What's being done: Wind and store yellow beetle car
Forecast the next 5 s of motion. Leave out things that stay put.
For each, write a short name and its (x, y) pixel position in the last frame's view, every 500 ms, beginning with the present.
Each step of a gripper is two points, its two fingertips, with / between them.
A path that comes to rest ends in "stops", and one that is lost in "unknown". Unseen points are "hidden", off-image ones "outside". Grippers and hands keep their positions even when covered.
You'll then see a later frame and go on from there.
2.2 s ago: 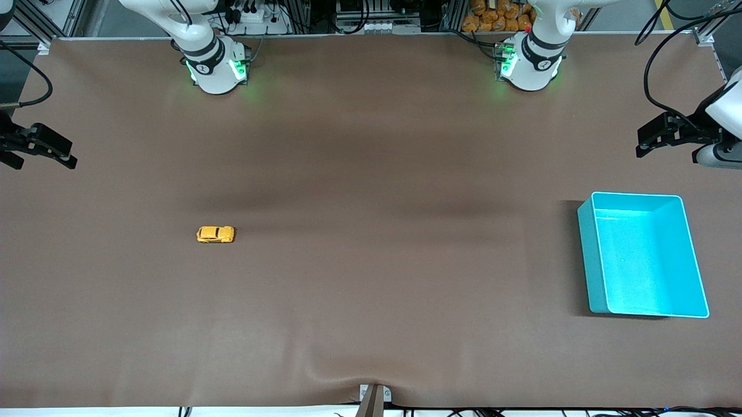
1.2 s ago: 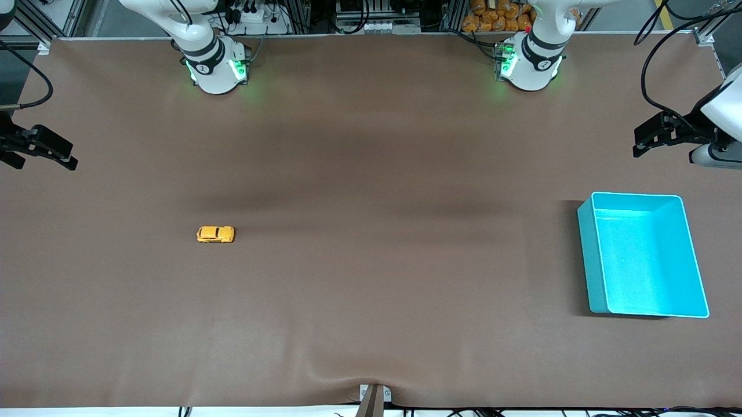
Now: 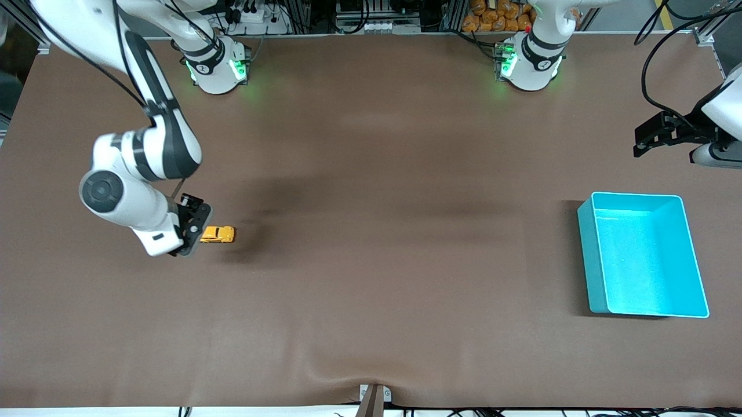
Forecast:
yellow beetle toy car: (216, 234) (216, 234) (216, 234) (215, 234) (214, 234) (210, 234) (196, 235) (178, 236) (157, 237) (134, 237) (115, 237)
robot's right gripper: (186, 245)/(201, 215) (206, 249)/(208, 226) (209, 243)/(210, 221) (215, 240)/(215, 226) (216, 239)/(216, 227) (210, 240)/(210, 228) (193, 241)/(194, 229) (176, 242)/(176, 230) (155, 243)/(155, 230) (132, 243)/(133, 230) (110, 243)/(113, 230)

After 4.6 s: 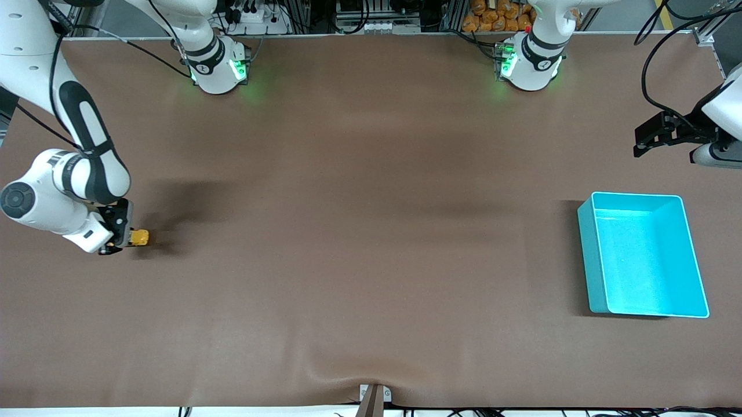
yellow beetle toy car: (131, 237) (112, 237) (188, 244) (267, 250) (349, 256) (512, 242) (548, 237) stops
robot's left gripper: (637, 153)/(689, 158) (637, 153)/(689, 158) (637, 153)/(689, 158) (637, 153)/(689, 158) (638, 153)/(689, 158) (638, 153)/(690, 158) (638, 153)/(690, 158) (636, 167)/(684, 170) (624, 189)/(663, 179) (581, 209)/(611, 194) (565, 227)/(583, 203)
robot's right gripper: (127, 243)/(129, 230) (107, 242)/(110, 230) (95, 242)/(99, 228) (79, 257)/(87, 227) (76, 259)/(84, 229) (75, 264)/(83, 233) (36, 290)/(49, 253) (9, 300)/(34, 262) (16, 294)/(49, 255) (5, 288)/(51, 260) (25, 280)/(73, 271)

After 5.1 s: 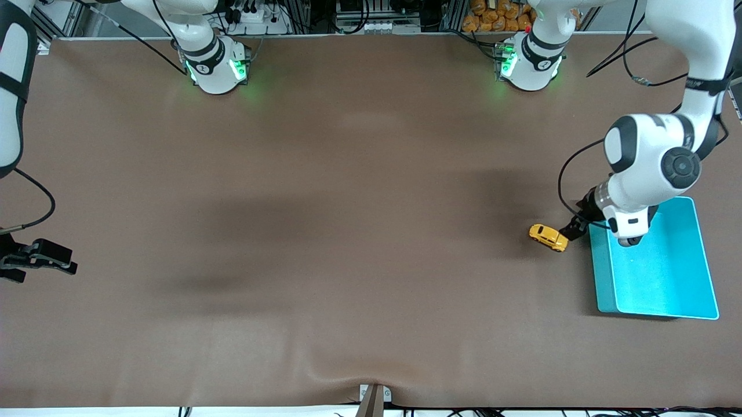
yellow beetle toy car: (548, 237) (548, 237) (548, 237) (558, 242) (585, 248) (637, 252) (650, 254) (655, 256) (647, 259) (640, 259) (635, 258)
robot's left gripper: (563, 232)/(579, 207) (554, 244)/(563, 217) (547, 245)/(556, 219) (539, 246)/(544, 232) (568, 252)/(576, 237) (620, 253)/(634, 242) (646, 247)/(663, 242) (639, 254)/(657, 252) (632, 253)/(649, 252) (625, 252)/(645, 251) (647, 262)/(684, 262)
robot's right gripper: (25, 278)/(73, 270) (22, 250)/(70, 244) (18, 229)/(69, 229) (17, 213)/(67, 213) (20, 207)/(69, 207) (14, 176)/(64, 177) (17, 161)/(67, 161) (18, 160)/(68, 161) (17, 160)/(67, 161) (24, 153)/(72, 154) (32, 148)/(79, 149)

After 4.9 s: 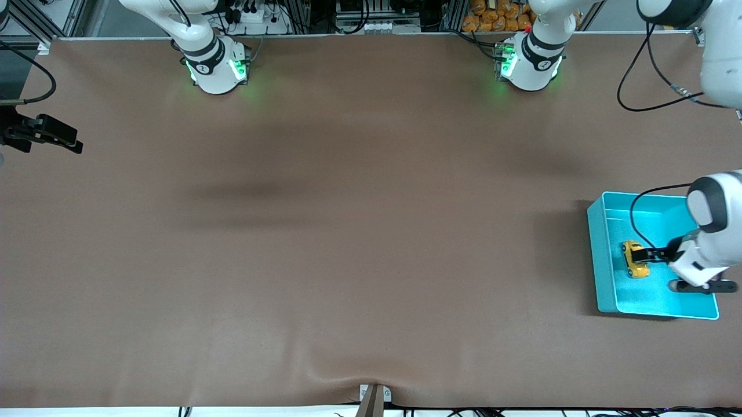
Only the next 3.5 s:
robot's left gripper: (635, 260)/(669, 260) (659, 248)/(701, 248) (643, 204)/(690, 204) (621, 152)/(671, 152) (629, 131)/(680, 131) (623, 123)/(673, 125) stops

